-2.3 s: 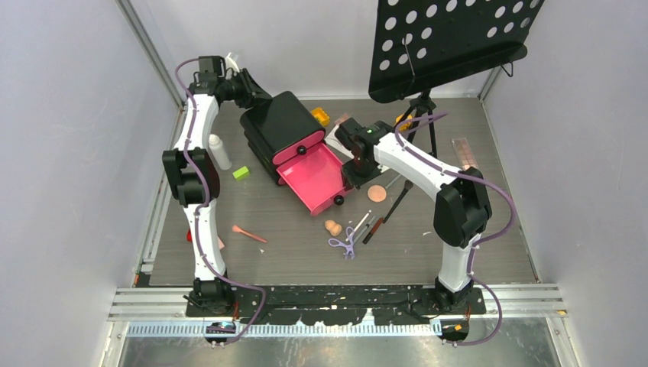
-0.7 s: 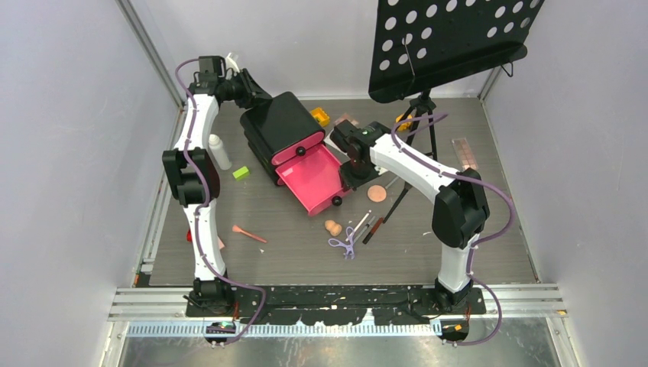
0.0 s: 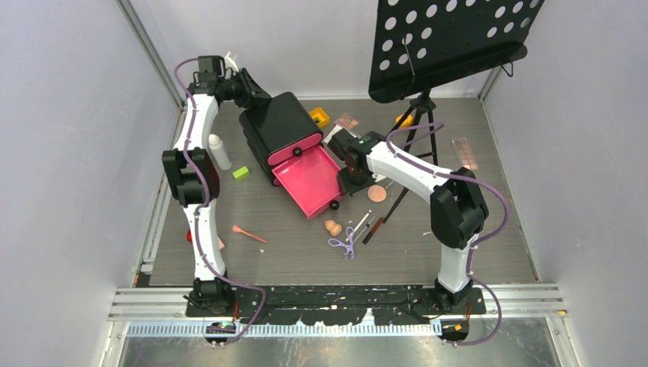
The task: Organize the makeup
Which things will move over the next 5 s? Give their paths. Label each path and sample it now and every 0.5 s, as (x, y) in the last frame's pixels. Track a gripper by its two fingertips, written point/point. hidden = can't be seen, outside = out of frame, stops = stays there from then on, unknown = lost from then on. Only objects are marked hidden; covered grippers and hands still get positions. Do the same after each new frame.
pink drawer with black knob: (310, 181) (309, 182) (308, 185) (307, 190) stops
robot's right gripper: (343, 192)/(343, 193) (341, 191)/(342, 192) (337, 182)/(340, 190) (338, 170)/(342, 183) (354, 166)/(365, 177) (356, 179)/(370, 181) (345, 178)/(357, 175) (348, 192)/(356, 182) (348, 209)/(346, 192) (343, 207)/(336, 193) (340, 215)/(330, 203)

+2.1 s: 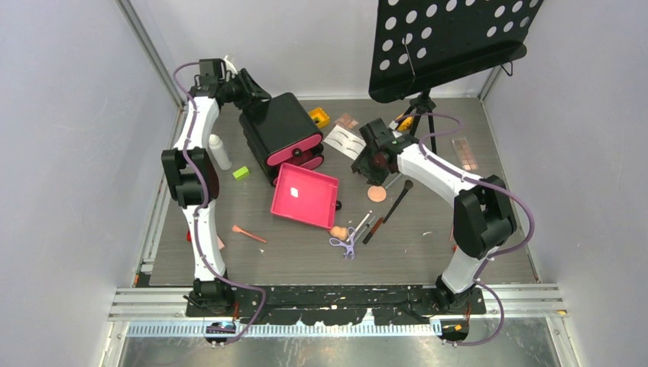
robot's right gripper: (355, 172)/(368, 181) (356, 179)/(369, 180) (343, 181)/(355, 177) (350, 195)/(358, 183) (346, 209)/(342, 193) (343, 207)/(335, 194) (338, 215)/(329, 203) (329, 209)/(327, 207) (333, 210)/(333, 210) (330, 205)/(330, 205) (326, 206)/(326, 206)

